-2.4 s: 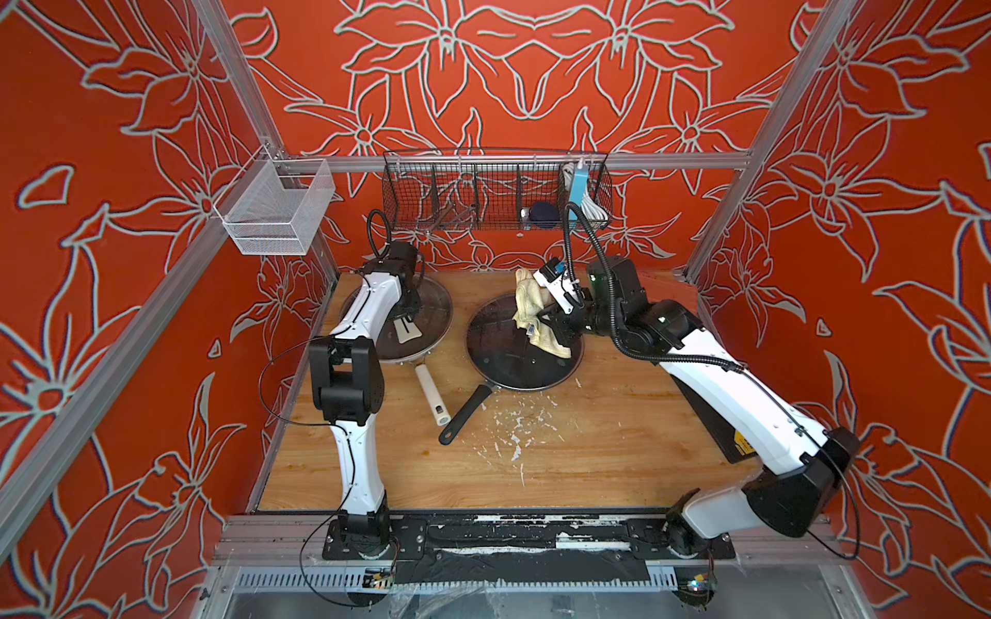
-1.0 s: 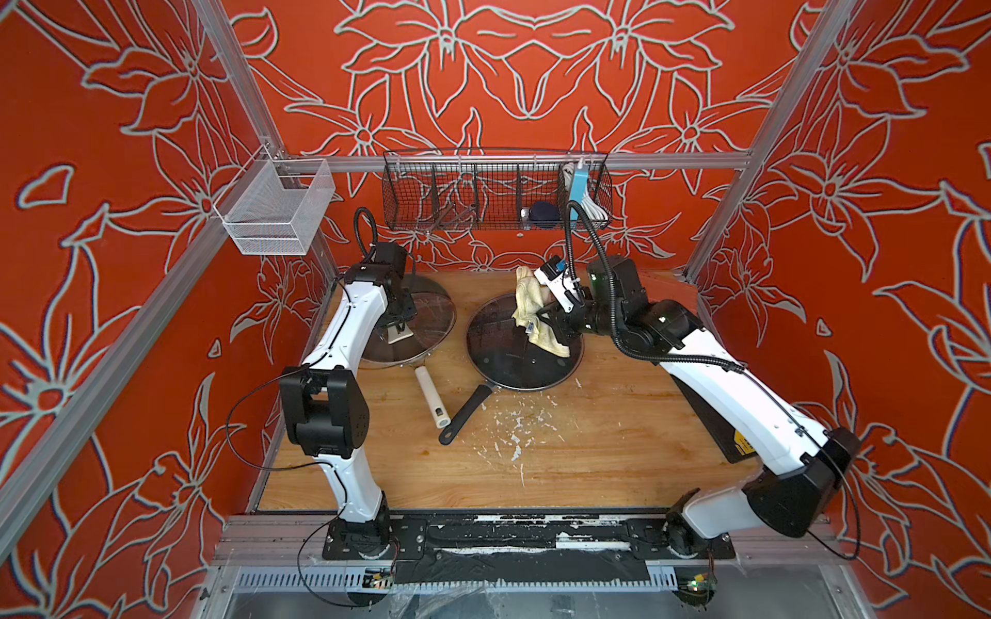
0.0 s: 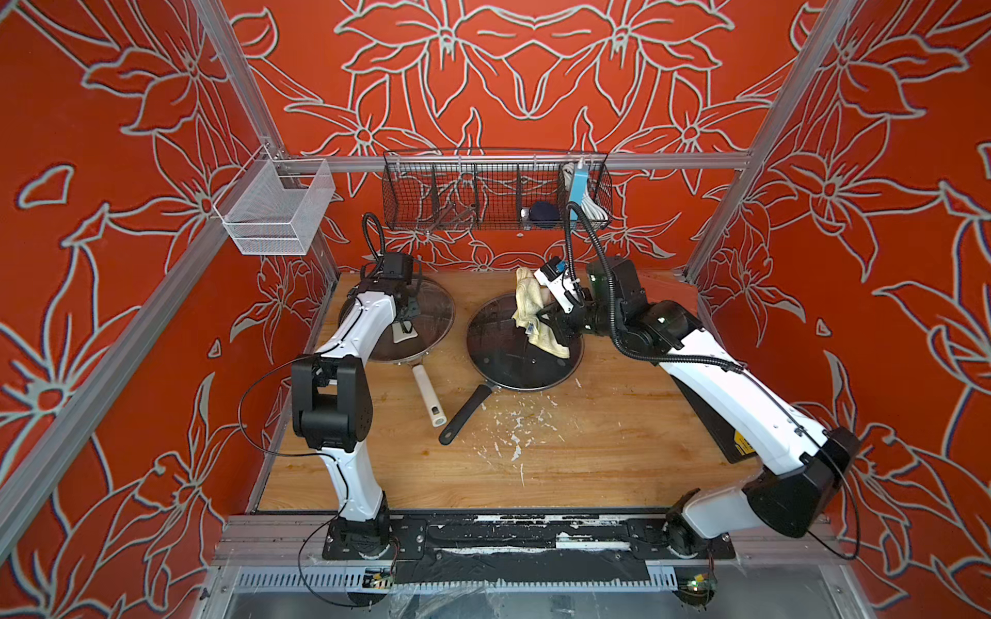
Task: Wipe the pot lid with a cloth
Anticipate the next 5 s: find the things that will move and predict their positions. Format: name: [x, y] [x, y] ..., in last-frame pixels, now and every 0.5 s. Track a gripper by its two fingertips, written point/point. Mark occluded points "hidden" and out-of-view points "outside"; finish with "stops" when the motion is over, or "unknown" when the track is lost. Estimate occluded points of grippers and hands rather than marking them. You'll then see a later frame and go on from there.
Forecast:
glass pot lid: [399, 317] [399, 318] [399, 319] [399, 319] [399, 319] [399, 319] [400, 320] [404, 319] [407, 316] [419, 309] [440, 294]
left gripper: [396, 330]/[413, 327] [395, 327]/[415, 323] [394, 324]/[416, 319] [393, 323]/[417, 319] [394, 326]/[415, 322] [396, 329]/[412, 325] [396, 331]/[411, 328] [396, 329]/[410, 325] [393, 322]/[406, 315] [400, 312]/[412, 302] [421, 298]/[429, 288]

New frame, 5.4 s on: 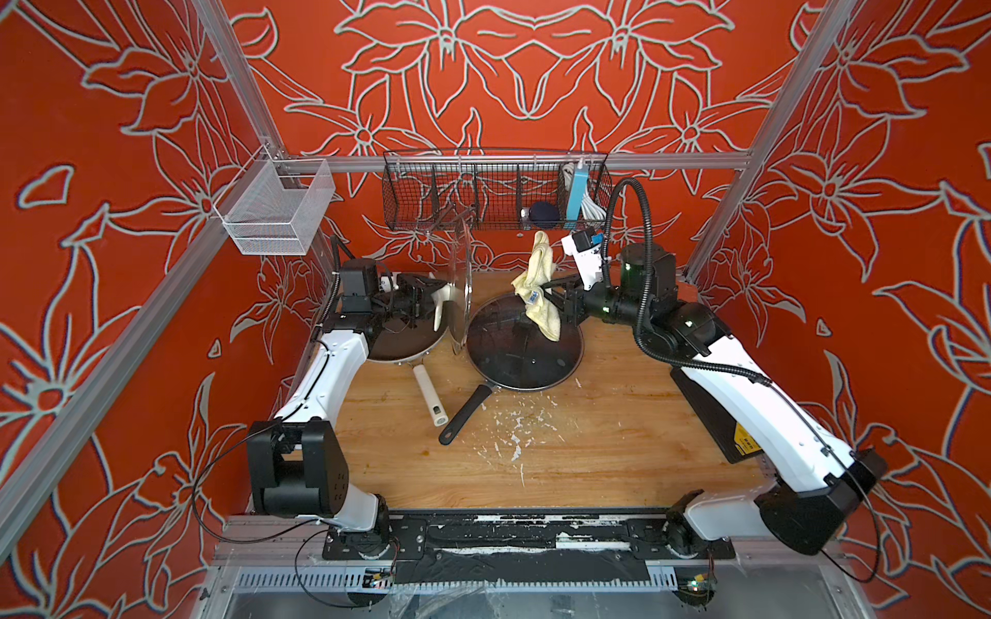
glass pot lid: [460, 283] [488, 271] [516, 258] [532, 257] [537, 258] [538, 258] [540, 260] stops
yellow cloth: [537, 288] [539, 279] [541, 271] [537, 271] [539, 286] [540, 285] [540, 270] [542, 257] [547, 263] [548, 230] [562, 236]
left gripper: [443, 289]/[449, 282] [467, 279]/[470, 269] [491, 268]/[491, 256] [507, 268]/[506, 255] [514, 270]/[513, 258] [514, 269]/[513, 257] [514, 271]/[513, 258] [515, 275]/[514, 261] stops
right gripper: [533, 294]/[536, 285] [535, 285]/[538, 276] [538, 277]/[541, 268] [534, 278]/[537, 268] [536, 292]/[537, 283] [535, 292]/[538, 282] [534, 277]/[537, 268] [535, 264]/[537, 255] [540, 267]/[542, 258] [542, 237]/[545, 228] [557, 242]/[559, 232]

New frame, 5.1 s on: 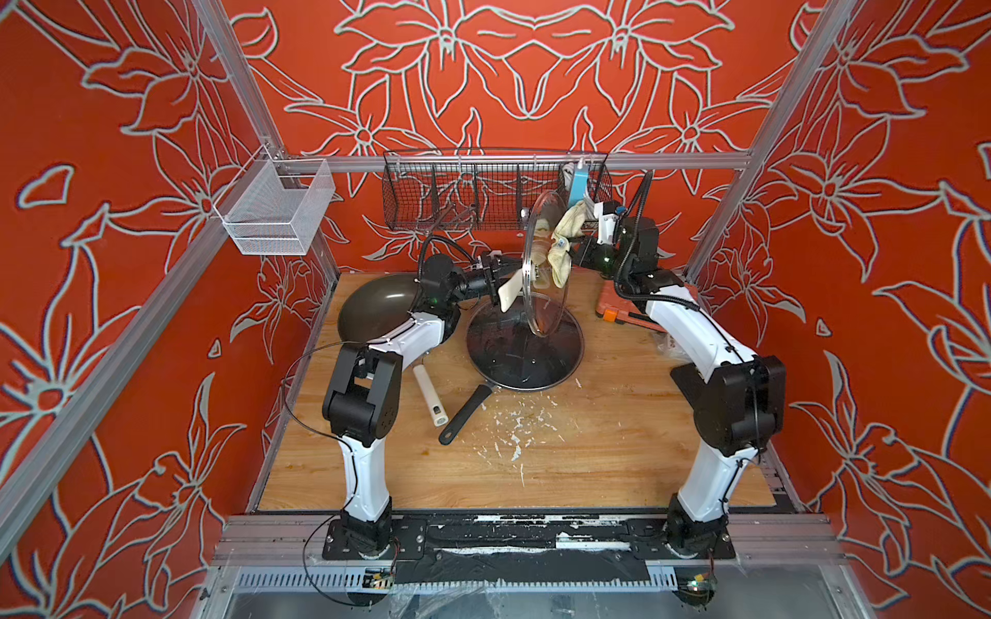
yellow cloth: [565, 241] [561, 212] [568, 260] [563, 293] [551, 304] [557, 295] [565, 250] [579, 255] [585, 238] [589, 223] [589, 250]
right gripper: [561, 246]/[562, 237] [554, 221]/[557, 212] [563, 266]/[565, 257] [558, 297]/[560, 288] [545, 309]/[547, 300] [552, 298]/[554, 289] [560, 255]/[563, 245] [576, 259]/[579, 250] [581, 243]/[584, 234] [584, 229]/[587, 220] [583, 256]/[586, 247]

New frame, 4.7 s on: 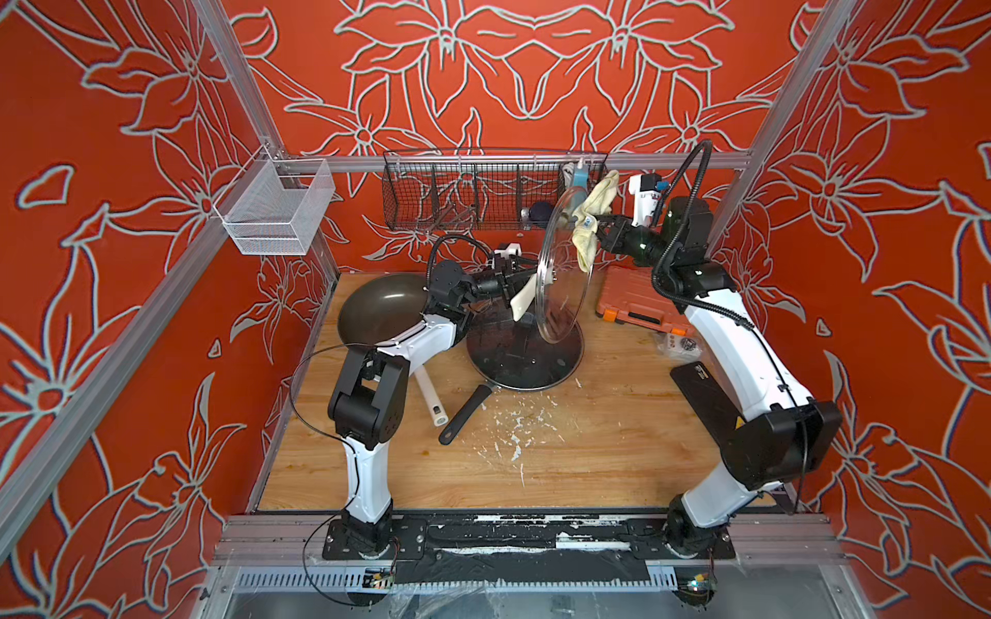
glass pot lid: [565, 263] [566, 261] [566, 259] [565, 264] [565, 266] [565, 265] [564, 265] [562, 268] [555, 280] [537, 292] [525, 285]
yellow cloth: [592, 218] [587, 279] [573, 290] [564, 266] [570, 265] [565, 271] [564, 277] [570, 310] [596, 275] [613, 258] [616, 252]
black frying pan: [519, 347] [519, 347] [519, 347] [519, 347] [519, 347] [519, 347] [519, 347] [519, 347] [519, 347] [502, 345] [499, 345]
left gripper: [534, 282]/[533, 268] [535, 279]/[534, 265] [537, 276]/[535, 262] [539, 278]/[536, 264] [540, 280]/[537, 266] [540, 279]/[537, 265] [539, 279]/[536, 265] [538, 281]/[535, 267] [534, 290]/[533, 277] [513, 300]/[518, 288] [501, 295]/[508, 281]
right gripper: [585, 226]/[588, 217] [582, 283]/[584, 274] [569, 294]/[570, 285] [559, 271]/[561, 262] [564, 269]/[566, 260] [560, 275]/[562, 266] [558, 283]/[561, 273] [566, 315]/[568, 305] [591, 284]/[595, 273] [608, 269]/[613, 258] [611, 264]/[616, 253]

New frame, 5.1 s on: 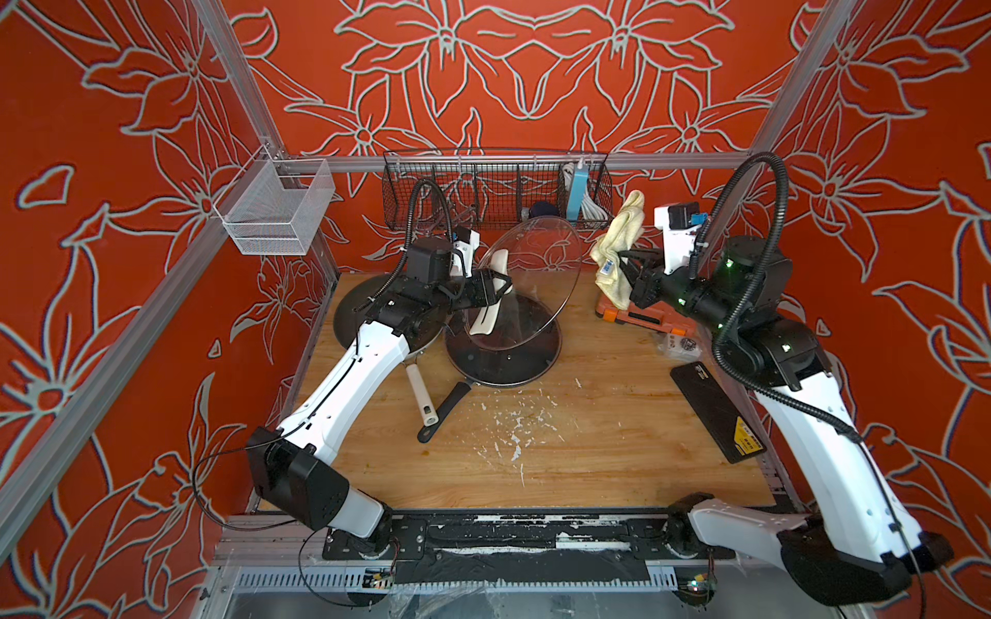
glass pot lid: [523, 283] [524, 305] [531, 314] [529, 311] [528, 305] [527, 300] [531, 302] [543, 320] [549, 333] stops
yellow cloth: [616, 251] [585, 270] [577, 293] [580, 303] [573, 319] [556, 327] [577, 316] [586, 296] [552, 280] [535, 285] [581, 291]
left gripper: [500, 294]/[506, 280] [510, 311]/[502, 297] [523, 315]/[514, 303] [523, 311]/[514, 299] [522, 305]/[512, 292] [521, 300]/[511, 288] [525, 305]/[517, 292] [539, 325]/[534, 311] [544, 338]/[540, 322] stops
right gripper: [612, 263]/[616, 252] [579, 284]/[584, 273] [575, 302]/[578, 291] [576, 312]/[579, 302] [568, 326]/[570, 317] [551, 334]/[552, 324] [573, 321]/[574, 311] [583, 300]/[584, 290] [548, 287]/[549, 277] [531, 293]/[533, 284] [576, 295]/[578, 286]

